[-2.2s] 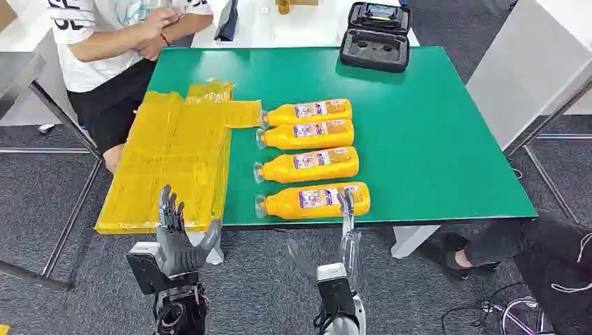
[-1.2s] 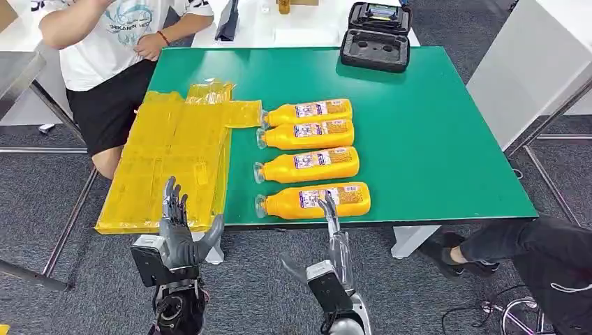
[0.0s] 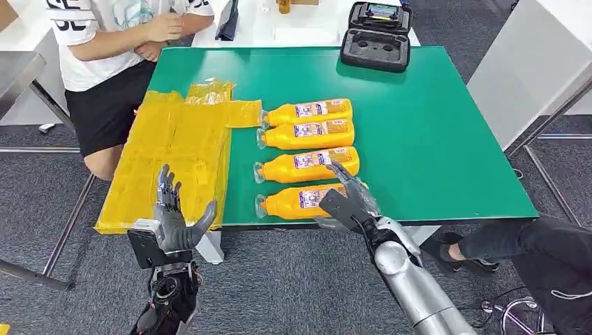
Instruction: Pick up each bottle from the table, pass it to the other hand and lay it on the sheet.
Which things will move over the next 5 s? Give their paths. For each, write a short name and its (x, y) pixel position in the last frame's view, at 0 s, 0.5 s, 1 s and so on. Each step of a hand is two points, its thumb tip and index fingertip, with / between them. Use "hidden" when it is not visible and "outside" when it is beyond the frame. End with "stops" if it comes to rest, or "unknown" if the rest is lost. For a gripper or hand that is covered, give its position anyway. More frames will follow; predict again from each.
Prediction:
left robot hand: (214, 202)/(166, 166) (216, 201)/(170, 164) (213, 205)/(166, 169) (212, 206)/(164, 171) (211, 205)/(162, 172) (208, 204)/(160, 173) (206, 207)/(157, 176) (203, 209)/(154, 179) (200, 210)/(151, 182) (198, 214)/(148, 185) (195, 215)/(145, 187)
right robot hand: (316, 220)/(328, 165) (319, 223)/(324, 171) (316, 206)/(314, 154) (316, 206)/(308, 157) (320, 204)/(308, 156) (324, 201)/(310, 154) (323, 203)/(309, 156) (319, 208)/(306, 162) (321, 214)/(306, 168) (328, 219)/(310, 174) (331, 223)/(314, 178)
human hand on the left: (176, 16)/(183, 23) (164, 24)/(169, 31) (160, 22)/(166, 31) (161, 28)/(168, 37) stops

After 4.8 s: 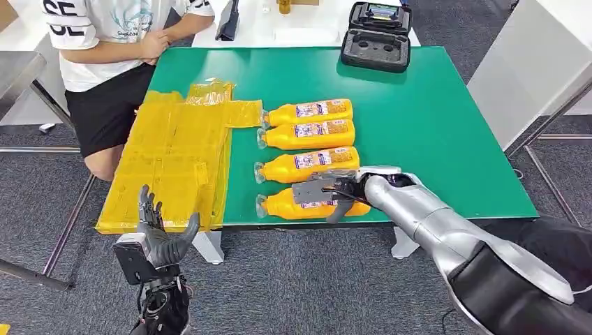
orange juice bottle: (314, 202) (316, 202) (319, 203) (310, 192) (301, 181) (285, 170) (265, 176) (251, 196) (247, 205) stops
left robot hand: (195, 215)/(145, 186) (195, 216)/(145, 188) (195, 216)/(146, 188) (194, 219)/(145, 191) (194, 221)/(145, 194) (191, 223)/(142, 193) (195, 220)/(160, 177) (213, 216)/(178, 164) (230, 220)/(196, 165) (247, 230)/(214, 177) (258, 235)/(231, 178)
right robot hand: (329, 221)/(313, 175) (335, 227)/(318, 182) (340, 228)/(326, 185) (329, 219)/(321, 177) (319, 209)/(316, 168) (301, 201)/(300, 155) (275, 209)/(294, 164) (263, 232)/(274, 184) (261, 243)/(268, 194) stops

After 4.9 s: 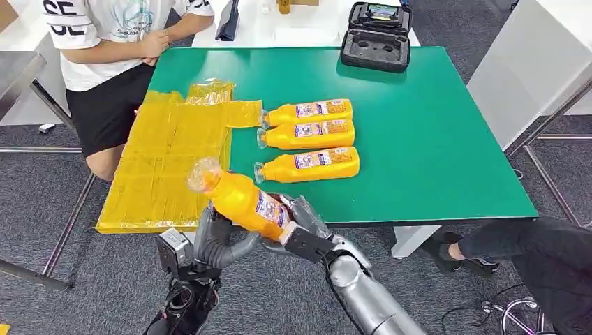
orange juice bottle: (250, 205) (247, 211) (246, 212) (242, 214) (240, 214) (232, 207) (188, 183) (172, 154) (166, 138) (181, 148) (185, 173)
left robot hand: (256, 235)/(227, 180) (265, 232)/(247, 172) (263, 230)/(247, 173) (259, 225)/(243, 178) (258, 222)/(244, 186) (252, 215)/(234, 182) (212, 188)/(180, 170) (193, 163)/(157, 136) (182, 156)/(160, 117) (186, 168)/(192, 130) (187, 193)/(205, 158)
right robot hand: (264, 242)/(271, 194) (258, 252)/(269, 202) (258, 253)/(268, 202) (254, 253)/(264, 205) (250, 253)/(260, 205) (250, 248)/(255, 189) (272, 223)/(257, 170) (297, 215)/(274, 162) (302, 215)/(277, 162) (277, 248)/(267, 182) (262, 268)/(259, 193)
human hand on the left: (163, 31)/(169, 40) (163, 31)/(169, 39) (164, 25)/(170, 33) (164, 26)/(171, 34) (166, 28)/(172, 35) (167, 27)/(173, 34) (172, 21)/(178, 29) stops
human hand holding white controller: outside outside outside outside outside outside outside outside (588, 225)/(586, 237) (582, 226)/(579, 235) (571, 226)/(567, 236)

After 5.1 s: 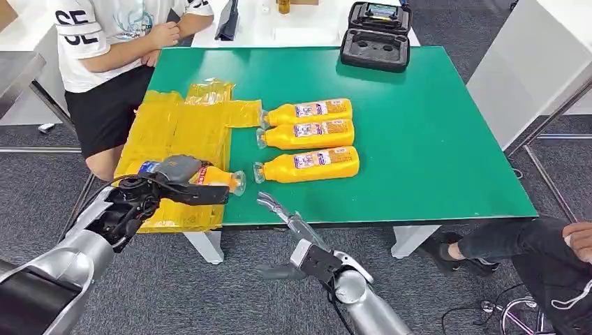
orange juice bottle: (185, 179) (176, 192) (174, 189) (176, 192) stops
left robot hand: (187, 199)/(206, 164) (185, 210)/(192, 173) (186, 205)/(193, 169) (190, 210)/(198, 173) (188, 214)/(203, 171) (198, 205)/(204, 165) (204, 194)/(205, 157) (205, 180)/(205, 144) (201, 164)/(190, 129) (189, 143)/(152, 109) (191, 145)/(146, 110)
right robot hand: (260, 271)/(258, 194) (254, 267)/(254, 192) (255, 269)/(255, 194) (255, 272)/(257, 200) (256, 271)/(259, 199) (257, 269)/(260, 198) (259, 270)/(262, 199) (261, 274)/(265, 204) (270, 254)/(278, 186) (289, 197)/(305, 133) (304, 183)/(316, 124)
human hand on the left: (173, 22)/(179, 30) (175, 23)/(181, 31) (175, 23)/(181, 31) (175, 24)/(181, 31) (175, 24)/(181, 31) (175, 24)/(181, 31) (175, 24)/(182, 32) (175, 25)/(182, 32) (176, 25)/(182, 32) (176, 25)/(182, 32) (206, 75)/(214, 75)
human hand holding white controller: (569, 226)/(564, 236) (547, 223)/(540, 233) (536, 228)/(530, 238) (530, 230)/(524, 242) (526, 232)/(519, 242) (533, 229)/(526, 237) (547, 227)/(540, 236) (570, 227)/(564, 237) (584, 227)/(579, 238) outside outside

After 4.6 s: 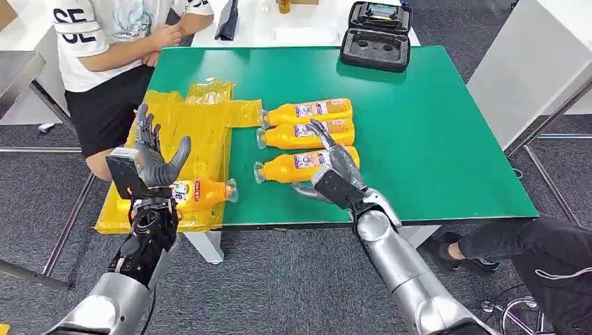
orange juice bottle: (176, 196) (176, 196) (176, 196) (177, 188) (181, 167) (185, 146) (185, 121) (182, 93) (181, 88) stops
orange juice bottle: (309, 166) (312, 171) (315, 176) (317, 179) (318, 181) (318, 183) (319, 184) (319, 186) (320, 190) (320, 187) (312, 170)
left robot hand: (187, 139)/(144, 105) (192, 146)/(147, 111) (197, 154)/(149, 116) (200, 159)/(152, 120) (202, 161)/(154, 122) (204, 162)/(156, 124) (205, 164)/(157, 126) (205, 165)/(159, 128) (208, 168)/(162, 132) (209, 168)/(164, 132) (207, 172)/(162, 137)
right robot hand: (293, 186)/(310, 122) (307, 182)/(317, 125) (320, 179)/(325, 127) (329, 180)/(329, 133) (329, 189)/(328, 143) (329, 198)/(328, 153) (331, 203)/(329, 159) (333, 204)/(331, 161) (340, 209)/(336, 166) (342, 207)/(340, 169) (331, 193)/(336, 156)
human hand on the left: (176, 25)/(182, 32) (213, 88)/(222, 86) (250, 150)/(263, 140) (258, 178)/(269, 168) (221, 155)/(224, 158) (183, 131)/(180, 148) (155, 105)/(150, 125) (132, 78)/(131, 94) (97, 127)/(83, 138) (96, 142)/(84, 154) (100, 142)/(84, 156)
human hand on the right: (142, 56)/(147, 63) outside outside outside outside (148, 61)/(153, 68) (147, 61)/(152, 67) (146, 60)/(151, 67) (144, 61)/(151, 67) (143, 56)/(146, 64) (139, 43)/(143, 54)

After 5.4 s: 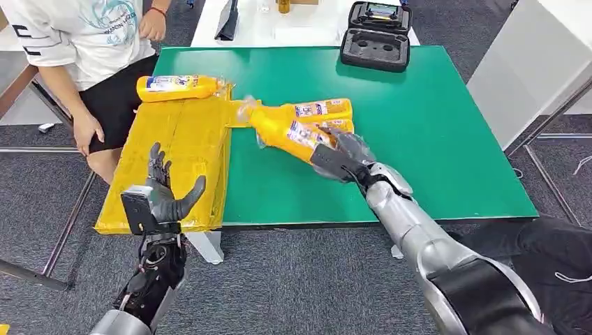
orange juice bottle: (298, 138) (286, 124) (241, 176) (226, 185) (225, 187) (226, 188) (226, 190) (225, 193) (226, 195) (212, 184) (181, 157)
orange juice bottle: (307, 135) (307, 135) (318, 145) (330, 188) stops
orange juice bottle: (308, 113) (308, 113) (316, 122) (320, 159) stops
left robot hand: (202, 178)/(157, 143) (198, 189)/(163, 150) (216, 193)/(184, 145) (231, 197)/(203, 142) (236, 199)/(211, 144) (240, 202)/(217, 146) (244, 204)/(224, 150) (240, 205)/(228, 166) (244, 205)/(228, 169) (232, 189)/(209, 159) (204, 164)/(169, 138)
right robot hand: (314, 168)/(325, 130) (301, 162)/(314, 118) (264, 212)/(272, 166) (254, 219)/(259, 172) (252, 222)/(259, 175) (251, 224)/(261, 179) (249, 227)/(261, 182) (245, 232)/(252, 184) (238, 227)/(239, 170) (252, 205)/(247, 154) (261, 205)/(264, 146)
human hand on the left: (103, 141)/(87, 155) (91, 56)/(96, 72) (269, 137)/(267, 153) (278, 183)/(285, 195) (226, 125)/(234, 138) (171, 59)/(179, 75) (125, 3)/(133, 19) (138, 3)/(146, 11) (168, 6)/(177, 13) (176, 2)/(185, 8) (251, 103)/(246, 112)
human hand on the right: (141, 30)/(145, 38) (233, 60)/(252, 57) (274, 124)/(300, 118) (283, 158)/(302, 155) (232, 109)/(243, 112) (177, 55)/(180, 63) (133, 13)/(132, 25) (164, 44)/(170, 50) (170, 44)/(175, 49) (170, 43)/(176, 49) outside

